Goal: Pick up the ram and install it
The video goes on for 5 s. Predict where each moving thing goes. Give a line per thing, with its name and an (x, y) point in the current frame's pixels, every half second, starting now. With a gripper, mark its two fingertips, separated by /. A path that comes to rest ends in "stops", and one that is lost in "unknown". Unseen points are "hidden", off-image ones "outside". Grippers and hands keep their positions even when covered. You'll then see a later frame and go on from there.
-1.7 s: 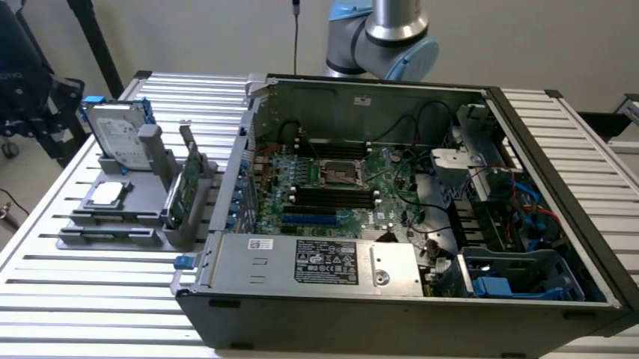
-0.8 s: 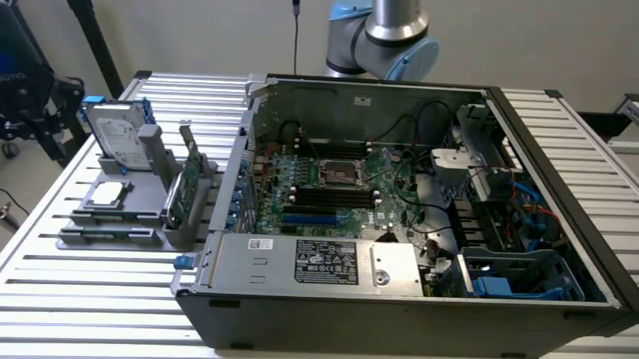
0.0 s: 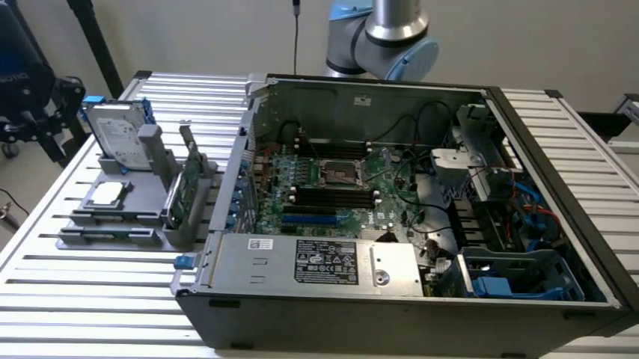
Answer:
gripper: (57, 158)/(57, 158) (57, 159)/(56, 159) (57, 160)/(56, 160) (57, 161)/(56, 161) (57, 162)/(56, 162) (57, 163)/(56, 163) (57, 164)/(57, 164) (58, 165)/(58, 165) (60, 166)/(59, 167) (61, 168)/(61, 168) (64, 170)/(63, 171)

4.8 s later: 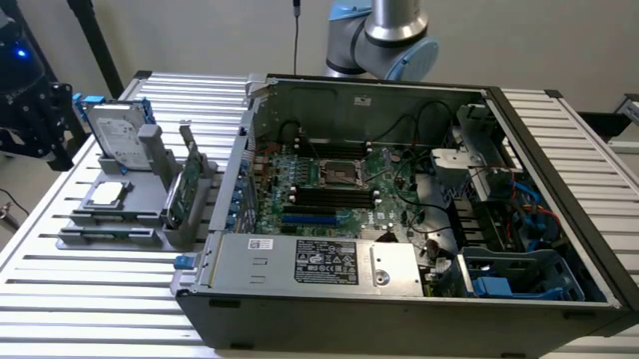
gripper: (63, 169)/(62, 170) (66, 172)/(66, 172) (71, 176)/(71, 176) (79, 173)/(70, 187) (83, 176)/(71, 193) (86, 181)/(74, 198) (89, 185)/(77, 202) (90, 190)/(78, 207) (92, 194)/(81, 211) stops

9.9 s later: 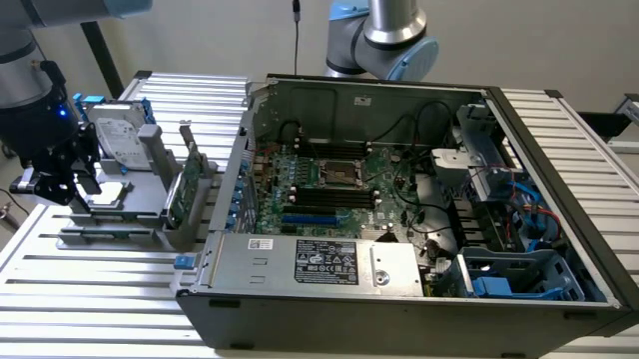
gripper: (93, 195)/(81, 212) (92, 197)/(81, 214) (92, 200)/(81, 218) (94, 205)/(83, 224) (97, 209)/(87, 227) (100, 212)/(90, 230) (103, 215)/(93, 233) (106, 218)/(96, 237) (108, 221)/(99, 239) (110, 223)/(102, 241) (111, 224)/(103, 242)

